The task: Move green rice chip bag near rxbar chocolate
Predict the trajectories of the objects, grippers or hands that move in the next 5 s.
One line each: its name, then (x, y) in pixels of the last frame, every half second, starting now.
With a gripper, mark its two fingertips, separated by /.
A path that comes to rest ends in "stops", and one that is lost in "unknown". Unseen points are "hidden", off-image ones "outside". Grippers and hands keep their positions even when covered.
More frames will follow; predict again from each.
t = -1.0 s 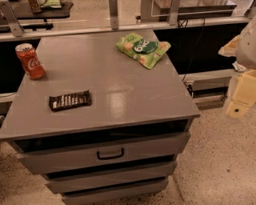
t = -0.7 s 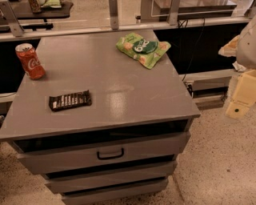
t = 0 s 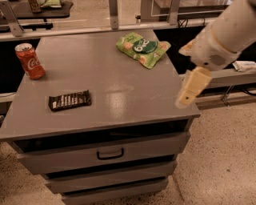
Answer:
green rice chip bag: (143, 50) (143, 50) (143, 50) (143, 50) (143, 50) (143, 50) (143, 50) (142, 49) (142, 49) (138, 49) (129, 51)
robot gripper with yellow fingers: (180, 106)/(180, 51) (151, 91)/(155, 43) (148, 88)/(155, 40) (147, 78)/(162, 33) (145, 70)/(163, 31) (143, 64)/(161, 31) (141, 58)/(158, 31) (141, 56)/(155, 36) (141, 54)/(152, 40) (142, 51)/(146, 42) (135, 48)/(138, 41)

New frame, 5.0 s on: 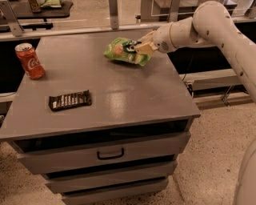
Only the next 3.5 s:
green rice chip bag: (129, 51) (115, 59) (103, 68) (98, 73) (96, 76) stops
robot gripper with yellow fingers: (135, 48)/(138, 41) (123, 56)/(124, 47) (112, 63)/(113, 54) (108, 68)/(108, 60) (106, 72)/(105, 64) (109, 82)/(108, 56) (120, 85)/(121, 43) (136, 74)/(144, 25)

